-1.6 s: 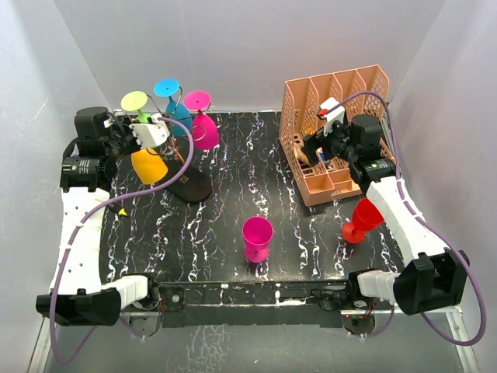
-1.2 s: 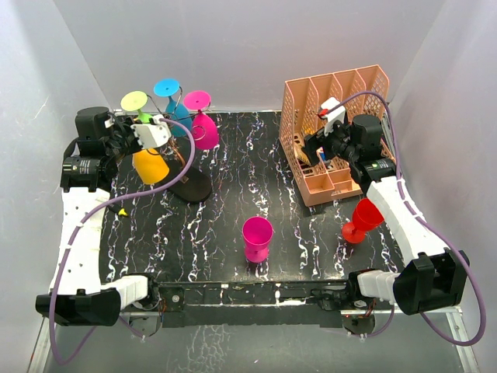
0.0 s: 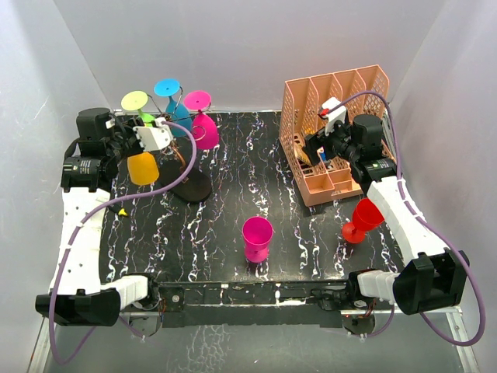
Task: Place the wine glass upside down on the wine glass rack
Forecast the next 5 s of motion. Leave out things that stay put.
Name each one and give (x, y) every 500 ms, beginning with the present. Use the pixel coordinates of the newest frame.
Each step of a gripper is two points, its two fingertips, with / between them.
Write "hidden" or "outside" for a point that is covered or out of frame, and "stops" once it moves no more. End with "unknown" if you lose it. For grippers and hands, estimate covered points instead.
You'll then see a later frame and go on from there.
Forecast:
yellow-orange wine glass: (141, 159) (141, 158) (141, 156) (141, 153) stops
red wine glass: (363, 220) (363, 220) (363, 220) (363, 220) (363, 220) (363, 220) (360, 216) (349, 197) (321, 170) (294, 141) (277, 110)
robot's left gripper: (127, 128)/(131, 136) (129, 129)/(136, 144) (123, 125)/(134, 146) (100, 98)/(137, 118) (104, 100)/(141, 113) (106, 103)/(143, 116) (106, 104)/(143, 116) (105, 105)/(142, 115) (122, 101)/(157, 111) (157, 98)/(184, 105) (195, 97)/(215, 98)
robot's right gripper: (303, 147)/(326, 130) (303, 149)/(325, 133) (305, 155)/(325, 136) (331, 161)/(358, 144) (372, 182)/(404, 177) (375, 205)/(393, 202) (375, 207)/(381, 207) (364, 187)/(366, 187) (344, 152)/(346, 151) (304, 123)/(305, 122) (292, 91)/(294, 90)

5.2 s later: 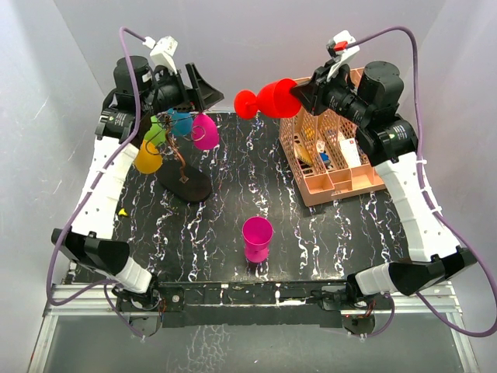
red wine glass: (270, 100) (268, 101) (267, 102) (264, 102) (259, 101) (243, 108) (234, 119) (227, 129) (221, 140) (215, 143) (208, 144)
robot's left gripper: (206, 97)/(224, 95) (225, 108)/(238, 106) (232, 110)/(239, 109) (236, 111)/(237, 111) (227, 110)/(228, 109) (199, 94)/(200, 94) (208, 114)/(209, 115) (202, 116)/(203, 117) (198, 113)/(199, 114) (195, 113)/(196, 114) (188, 115)/(189, 116)
robot's right gripper: (291, 88)/(293, 87) (288, 88)/(290, 87) (287, 90)/(289, 88) (286, 90)/(288, 88) (291, 100)/(307, 88) (317, 98)/(344, 85) (314, 127)/(342, 115) (317, 143)/(342, 132) stops

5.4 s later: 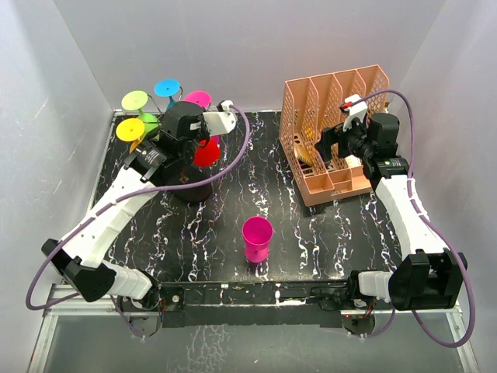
red wine glass: (203, 145) (202, 150) (203, 155) (205, 156) (206, 156) (208, 156) (210, 154) (207, 156) (203, 157) (202, 155) (204, 151)
robot's left gripper: (179, 116)/(180, 118) (179, 123)/(180, 124) (183, 128)/(184, 129) (186, 130)/(187, 131) (186, 129)/(187, 130) (192, 128)/(192, 130) (192, 125)/(193, 127) (190, 126)/(191, 128) (188, 125)/(190, 130) (184, 124)/(187, 131) (177, 122)/(181, 131)

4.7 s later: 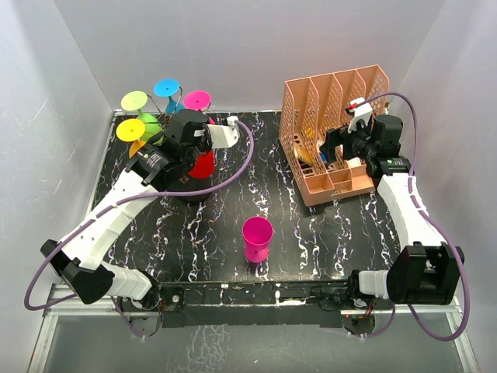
magenta wine glass: (257, 239) (257, 239) (257, 239) (257, 239) (257, 239) (257, 239) (262, 221) (271, 189) (285, 143) (296, 104) (277, 103)
robot's left gripper: (181, 124)/(184, 131) (170, 119)/(175, 129) (158, 111)/(167, 125) (126, 95)/(160, 115) (99, 97)/(138, 109) (105, 99)/(144, 111) (109, 102)/(147, 114) (126, 105)/(162, 117) (157, 103)/(188, 116) (184, 98)/(209, 107) (211, 98)/(231, 102)
robot's right gripper: (321, 147)/(346, 137) (321, 147)/(345, 137) (317, 153)/(340, 140) (282, 177)/(295, 151) (259, 216)/(262, 189) (257, 226)/(257, 206) (254, 220)/(254, 218) (264, 190)/(264, 188) (309, 120)/(311, 118) (315, 91)/(317, 90) (292, 84)/(294, 83)

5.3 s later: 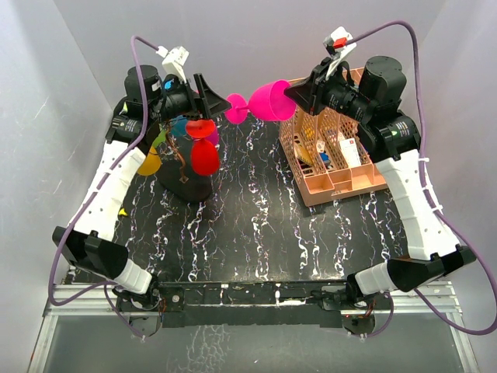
magenta wine glass: (265, 103) (261, 105) (257, 107) (251, 108) (239, 127) (211, 155) (188, 158) (184, 158) (181, 157) (176, 158) (171, 161)
robot's left gripper: (217, 105)/(231, 105) (226, 110)/(230, 109) (228, 110)/(229, 110) (216, 105)/(217, 105) (202, 103)/(203, 104) (182, 125)/(183, 126) (161, 129)/(162, 130) (160, 128)/(161, 130) (160, 127)/(160, 129) (156, 127)/(156, 128) (154, 131)/(154, 133)
robot's right gripper: (285, 89)/(287, 87) (283, 91)/(284, 89) (282, 92)/(284, 90) (283, 103)/(300, 85) (302, 107)/(325, 89) (303, 122)/(325, 106) (304, 123)/(327, 106) (304, 125)/(327, 109) stops

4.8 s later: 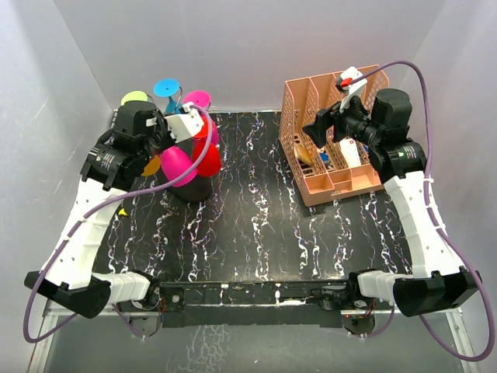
magenta wine glass: (174, 159) (169, 163) (166, 168) (168, 171) (170, 172) (172, 172) stops
robot's left gripper: (155, 130)/(155, 131) (152, 133)/(153, 134) (149, 137)/(150, 139) (152, 141)/(153, 142) (153, 142)/(154, 144) (156, 140)/(157, 142) (160, 141)/(160, 143) (161, 141)/(161, 143) (162, 141)/(164, 145) (162, 140)/(166, 147) (163, 138)/(168, 147)

